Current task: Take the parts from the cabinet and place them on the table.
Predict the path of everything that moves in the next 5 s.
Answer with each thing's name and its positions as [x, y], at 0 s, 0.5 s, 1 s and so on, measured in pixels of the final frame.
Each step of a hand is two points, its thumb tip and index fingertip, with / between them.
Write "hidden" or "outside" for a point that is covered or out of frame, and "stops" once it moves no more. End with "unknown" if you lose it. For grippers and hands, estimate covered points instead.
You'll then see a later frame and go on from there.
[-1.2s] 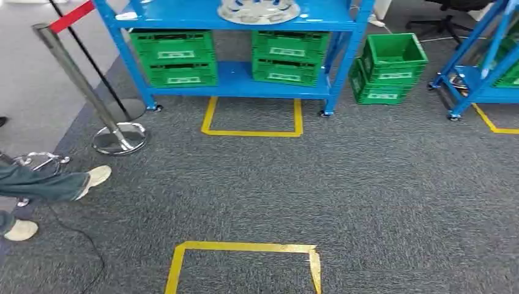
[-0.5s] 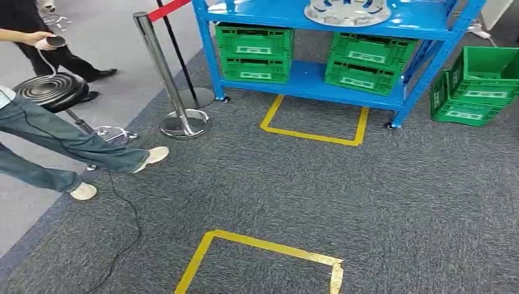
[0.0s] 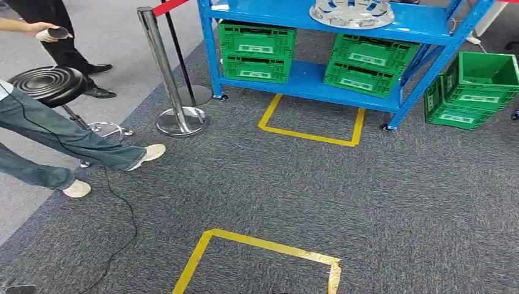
human hand: [58, 28]/[54, 40] [24, 39]/[22, 52] outside outside outside outside outside outside outside outside outside

